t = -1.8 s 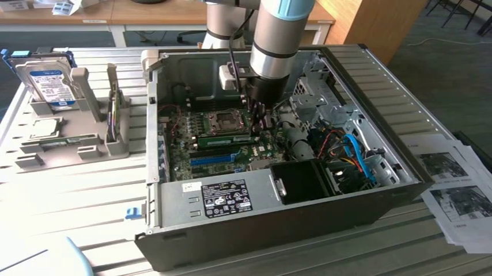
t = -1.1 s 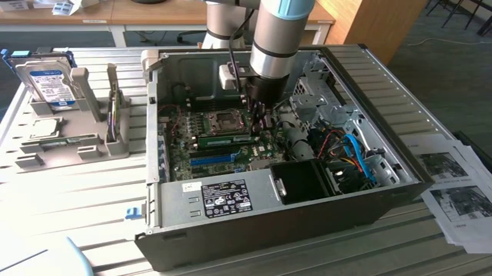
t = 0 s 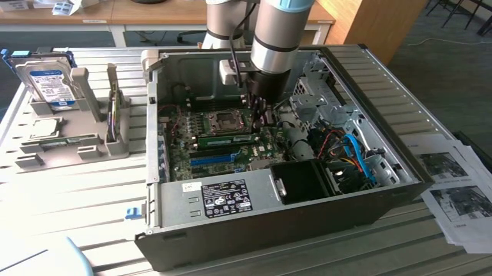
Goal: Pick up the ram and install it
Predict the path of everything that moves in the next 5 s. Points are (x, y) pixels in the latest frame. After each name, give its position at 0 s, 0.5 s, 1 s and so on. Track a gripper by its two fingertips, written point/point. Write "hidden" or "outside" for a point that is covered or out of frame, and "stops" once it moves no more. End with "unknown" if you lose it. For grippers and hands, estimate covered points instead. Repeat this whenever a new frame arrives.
black robot gripper: (251, 133)/(254, 133) (252, 130)/(255, 130) (252, 130)/(255, 130) (252, 130)/(255, 130) (248, 130)/(251, 130) (243, 130)/(246, 130) (239, 130)/(242, 130) (234, 130)/(237, 130) (228, 131)/(231, 131) (222, 131)/(225, 131) (216, 132)/(219, 132)

